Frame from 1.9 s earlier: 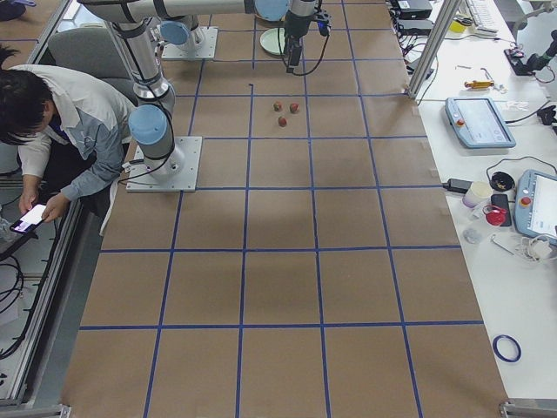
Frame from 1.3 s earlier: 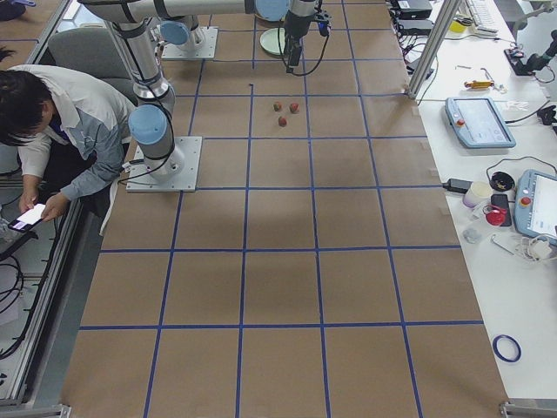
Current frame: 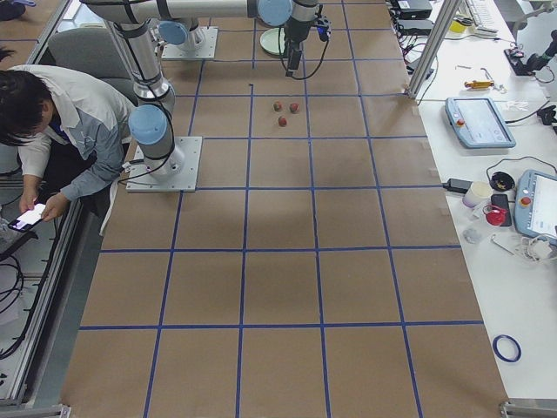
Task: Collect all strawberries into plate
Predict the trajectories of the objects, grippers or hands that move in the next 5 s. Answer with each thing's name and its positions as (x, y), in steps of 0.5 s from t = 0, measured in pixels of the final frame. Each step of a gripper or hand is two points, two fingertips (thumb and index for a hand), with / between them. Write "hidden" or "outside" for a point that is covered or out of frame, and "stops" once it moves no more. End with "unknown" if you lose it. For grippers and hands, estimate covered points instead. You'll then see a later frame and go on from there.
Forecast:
robot's right gripper: (286, 59)/(288, 76) (289, 76)/(292, 93) (284, 97)/(286, 115) (283, 105)/(284, 122) (281, 109)/(281, 126) (278, 113)/(279, 129) (276, 114)/(277, 130) (276, 119)/(277, 129) (280, 124)/(280, 124) (280, 123)/(280, 123) (281, 114)/(286, 126)

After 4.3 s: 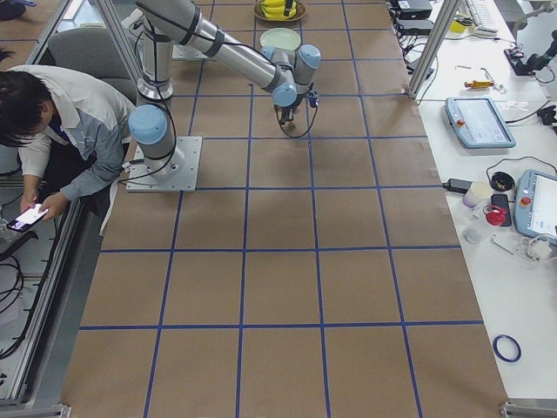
red strawberry: (291, 127) (291, 127) (292, 127) (292, 127) (292, 127) (294, 121) (296, 115) (297, 102) (295, 78) (291, 72) (285, 77)
smartphone: (27, 218) (27, 218) (28, 218) (28, 218) (28, 218) (28, 218) (28, 218) (28, 218) (28, 218) (31, 220) (39, 220)
hand on the left: (33, 207)/(24, 213) (31, 208)/(24, 213) (30, 208)/(24, 213) (33, 209)/(24, 214) (36, 209)/(24, 214) (36, 208)/(24, 214) (36, 208)/(24, 214) (36, 208)/(24, 214) (32, 210)/(23, 215) (27, 213)/(21, 217) (40, 202)/(35, 207)
hand on the right: (40, 210)/(40, 220) (41, 213)/(40, 221) (42, 215)/(41, 221) (42, 215)/(41, 221) (42, 215)/(41, 221) (42, 215)/(41, 221) (42, 215)/(41, 221) (42, 215)/(41, 221) (42, 216)/(41, 222) (44, 217)/(44, 224) (50, 217)/(51, 224)
robot's left gripper: (287, 6)/(286, 17) (287, 5)/(287, 16) (288, 4)/(287, 16) (287, 5)/(287, 17) (288, 6)/(287, 17) (288, 6)/(287, 17) (289, 4)/(288, 16) outside/(293, 4) stops
robot's right gripper: (281, 124)/(281, 124) (279, 118)/(281, 125) (283, 111)/(294, 125) (286, 114)/(300, 127) (286, 117)/(299, 128) (287, 122)/(296, 129) (290, 123)/(295, 127) (298, 103)/(302, 108) (293, 74)/(296, 78) (290, 70)/(292, 74) (284, 76)/(286, 80)

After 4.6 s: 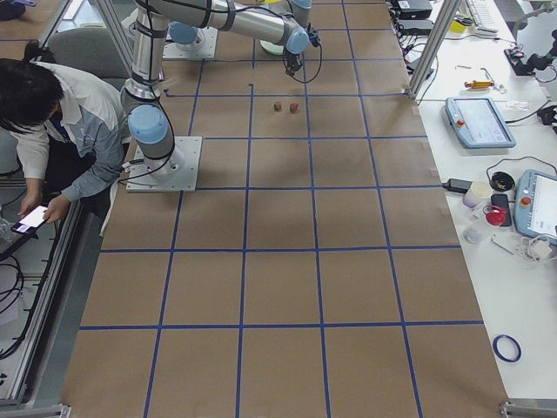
red strawberry: (290, 71) (284, 78) (278, 85) (273, 89) stops
smartphone: (31, 220) (40, 220) (49, 220) (49, 219) (38, 216) (37, 215) (39, 215) (42, 218) (46, 217) (52, 215) (53, 211)
hand on the left: (26, 213)/(21, 217) (42, 199)/(38, 205) (59, 185)/(56, 193) (67, 179)/(64, 189) (66, 183)/(64, 193) (66, 184)/(64, 193) (66, 183)/(63, 192) (64, 176)/(61, 186) (63, 172)/(60, 183) outside outside
hand on the right: (44, 218)/(44, 225) (51, 217)/(53, 224) (58, 217)/(61, 224) (57, 215)/(60, 222) (50, 211)/(50, 220) (50, 210)/(49, 220) (51, 211)/(50, 220) (52, 212)/(54, 222) (55, 211)/(58, 220) (58, 207)/(63, 217) (59, 202)/(64, 213)
robot's left gripper: outside/(294, 2) outside/(294, 3) outside/(293, 4) outside/(292, 6) outside/(292, 6) outside/(291, 8) stops
robot's right gripper: (289, 71)/(291, 76) (284, 77)/(286, 82) (282, 73)/(287, 85) (288, 67)/(294, 80) (295, 76)/(299, 91) (297, 91)/(301, 106) (295, 100)/(298, 115) (292, 100)/(294, 115) (291, 103)/(292, 114) (292, 106)/(292, 111) (300, 94)/(301, 99)

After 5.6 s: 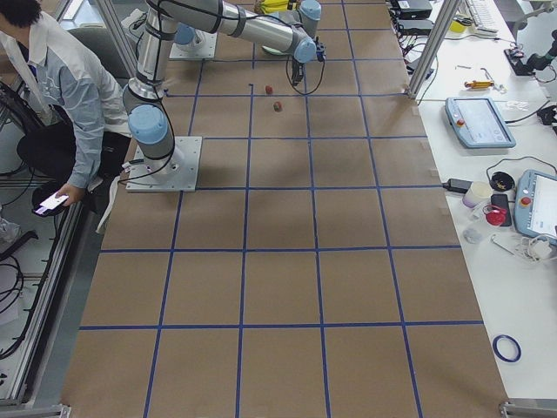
robot's right gripper: (294, 80)/(295, 85) (290, 80)/(291, 85) (289, 72)/(291, 85) (285, 69)/(288, 83) (273, 90)/(280, 104) (269, 99)/(279, 112) (273, 99)/(282, 112) (272, 102)/(278, 112) (274, 103)/(278, 110) stops

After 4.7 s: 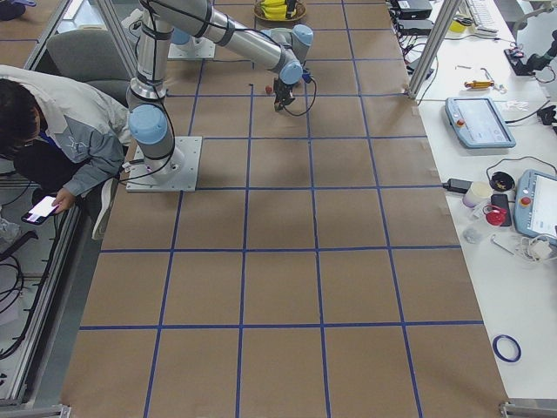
red strawberry: (278, 106) (289, 93) (295, 83) (290, 80) (285, 77) (283, 79) stops
smartphone: (41, 210) (47, 207) (47, 206) (38, 209) (29, 213) stops
hand on the right: (52, 204)/(53, 213) (58, 202)/(59, 210) (59, 201)/(60, 209) (50, 205)/(50, 213) (40, 208)/(41, 217) stops
robot's right gripper: (276, 104)/(280, 110) (283, 99)/(286, 103) (297, 78)/(299, 83) (290, 71)/(292, 76) (285, 74)/(287, 79) (282, 74)/(284, 79) (282, 68)/(287, 80) (283, 60)/(289, 74) (294, 64)/(298, 80) (300, 74)/(303, 89) (294, 61)/(296, 78)

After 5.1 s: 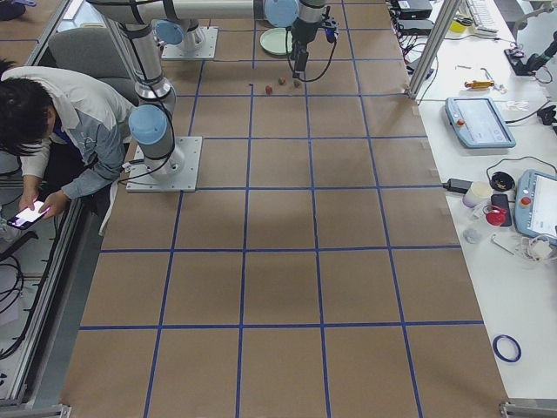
robot's left gripper: (287, 18)/(288, 31) (290, 27)/(291, 39) (297, 46)/(301, 58) (300, 61)/(307, 72) (297, 71)/(306, 81) (295, 77)/(303, 88) (296, 83)/(300, 88) (298, 77)/(301, 81) (300, 49)/(301, 54) (294, 34)/(294, 39) (286, 31)/(285, 35)
robot's right gripper: (293, 61)/(295, 77) (293, 63)/(295, 80) (291, 69)/(293, 85) (289, 74)/(291, 91) (289, 78)/(290, 95) (289, 79)/(290, 96) stops

